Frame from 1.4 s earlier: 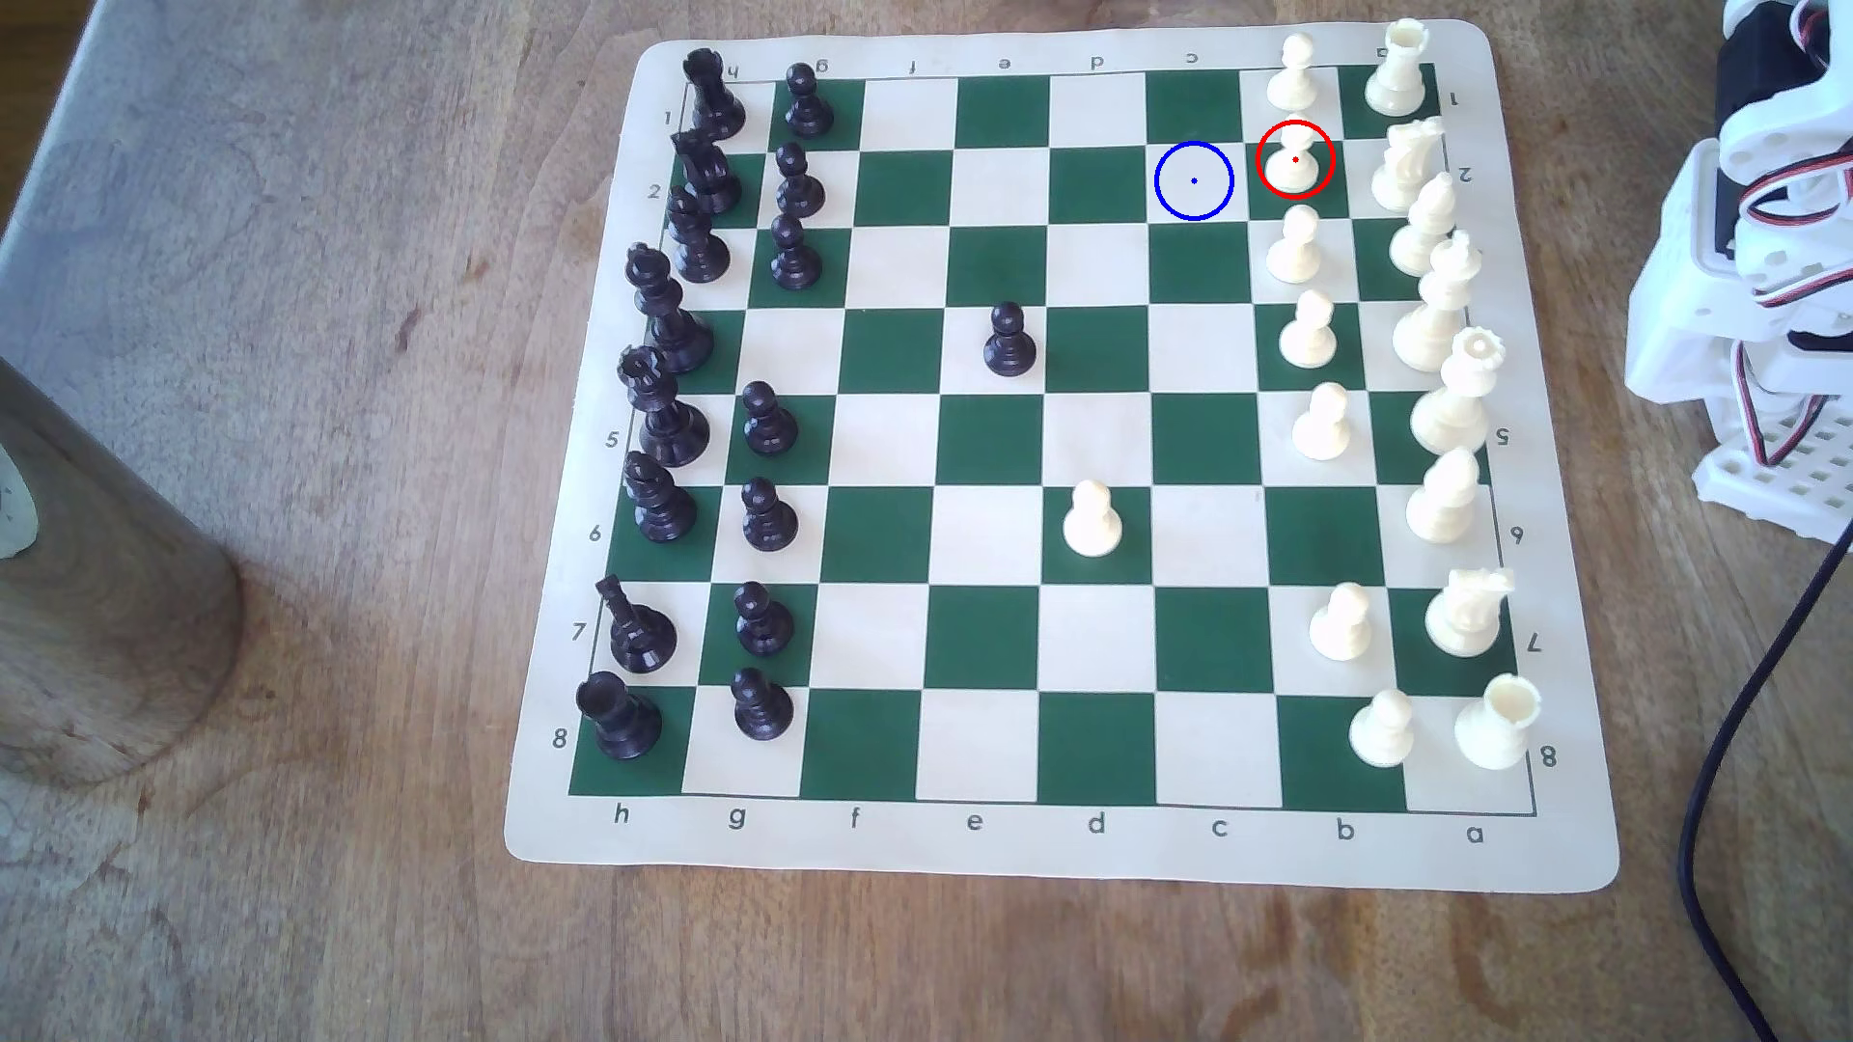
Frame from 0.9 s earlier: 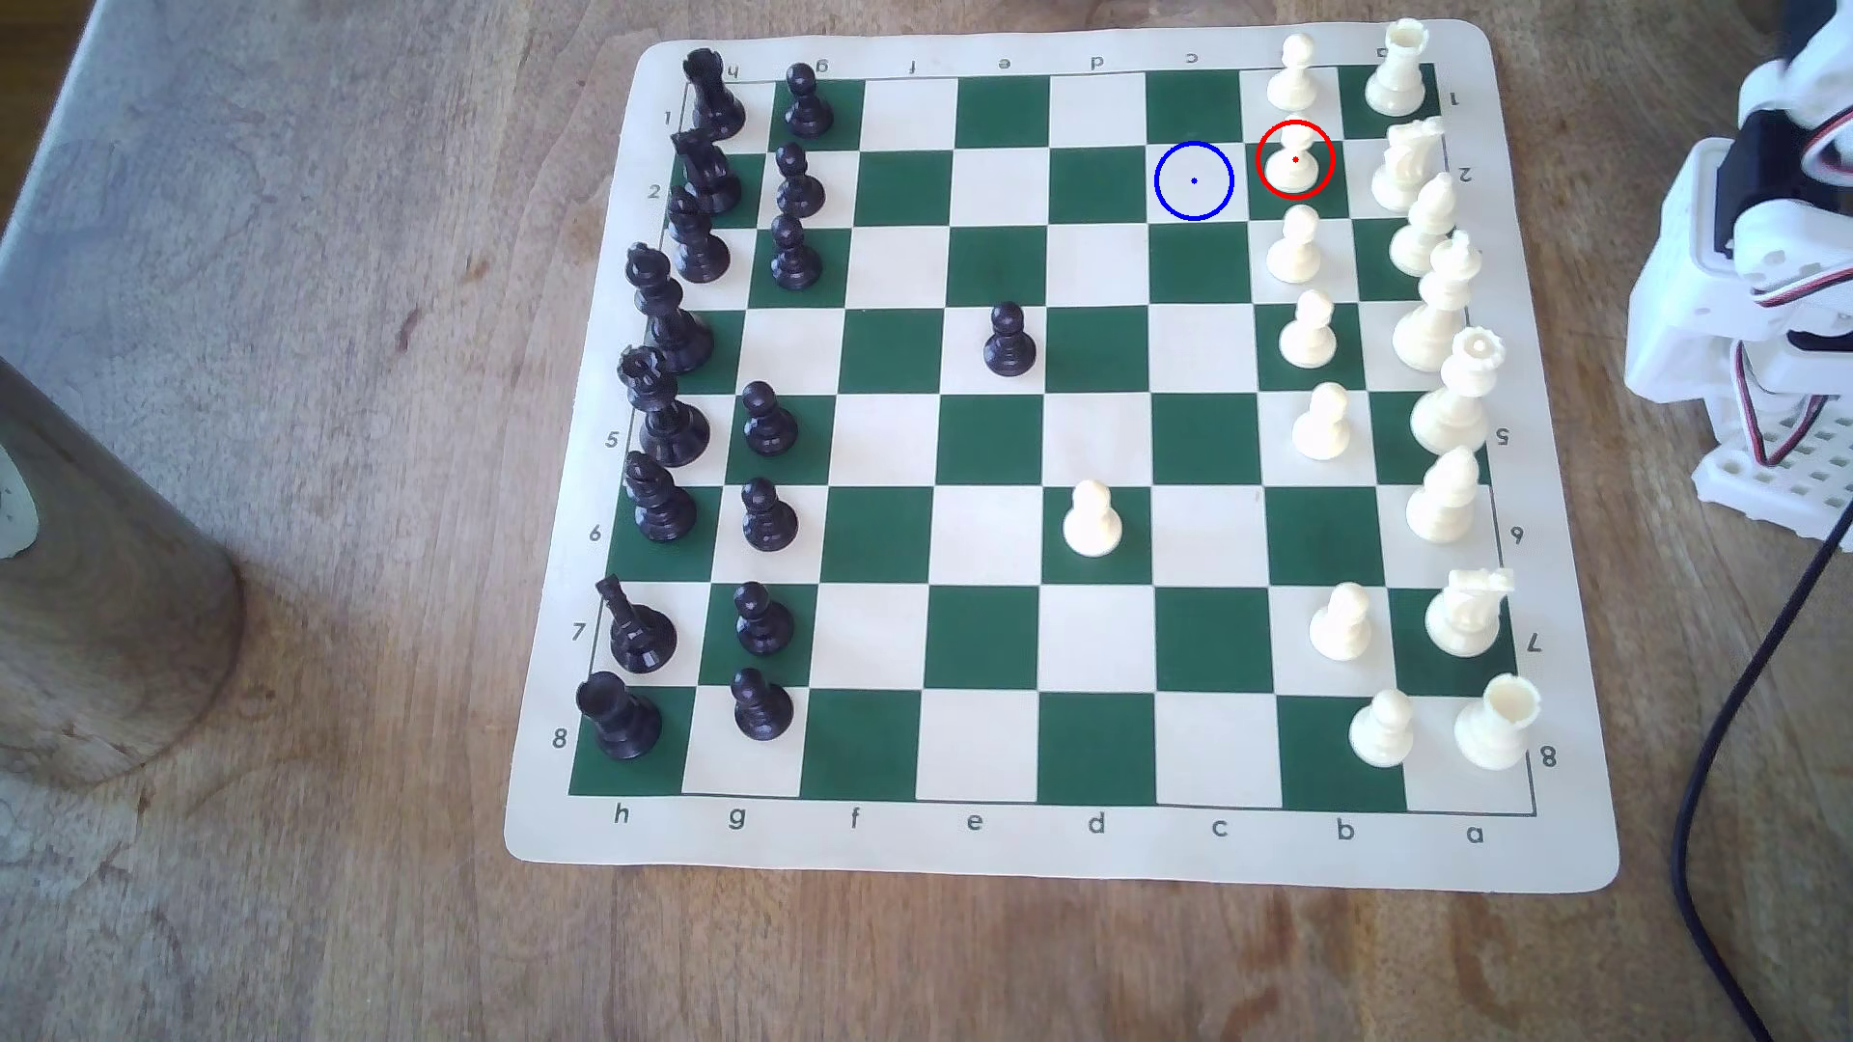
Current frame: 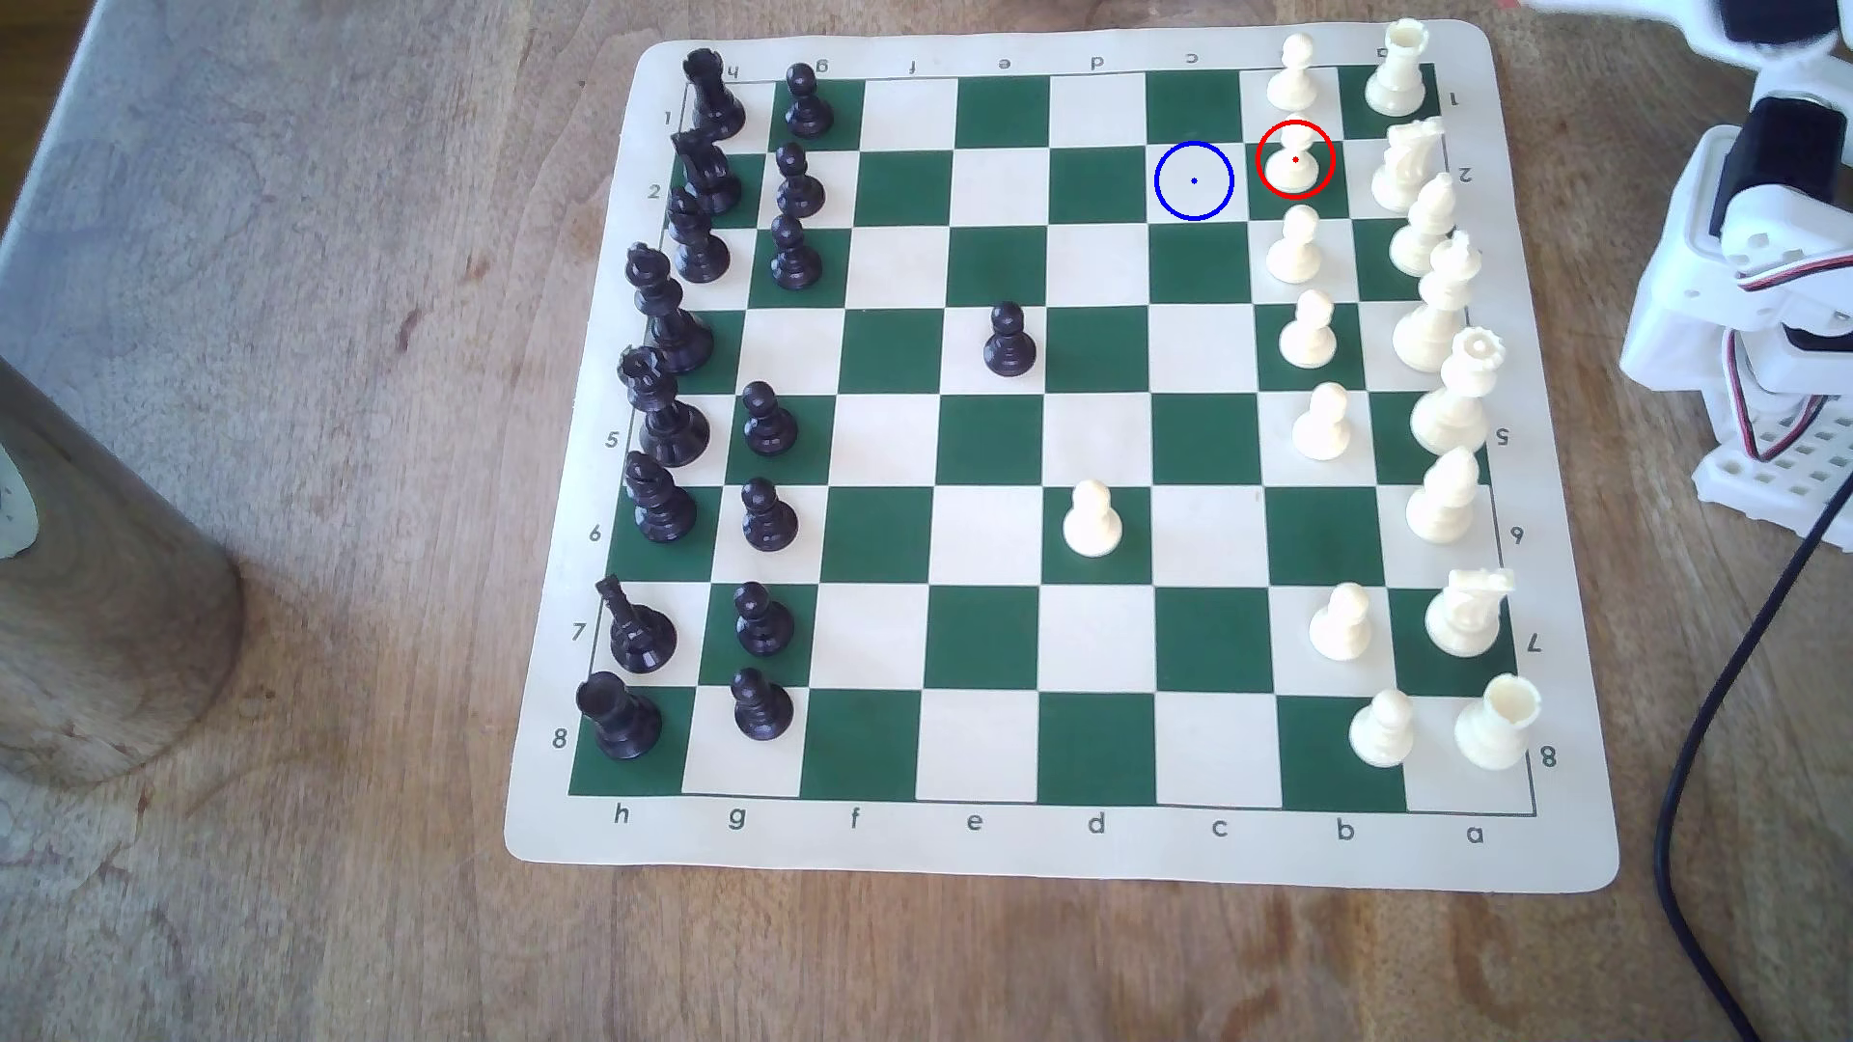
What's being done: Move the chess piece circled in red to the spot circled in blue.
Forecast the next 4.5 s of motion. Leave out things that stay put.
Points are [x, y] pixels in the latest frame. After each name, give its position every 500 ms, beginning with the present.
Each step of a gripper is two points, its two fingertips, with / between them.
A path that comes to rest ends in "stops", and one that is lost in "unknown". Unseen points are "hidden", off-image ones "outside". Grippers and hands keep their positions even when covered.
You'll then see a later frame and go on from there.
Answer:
white pawn: [1291, 162] [1291, 162] [1291, 162] [1291, 162] [1291, 162] [1291, 160] [1289, 134] [1212, 104] [1196, 146] [1199, 165]
gripper: [1436, 7]/[1437, 4] [1349, 103]/[1358, 95] [1286, 126]/[1308, 109] [1281, 138]/[1308, 117] [1278, 153]/[1305, 131] [1268, 157]/[1290, 139] [1269, 158]/[1280, 148] [1194, 89]/[1204, 79] [1178, 159]/[1187, 148] [1172, 172]/[1182, 162]

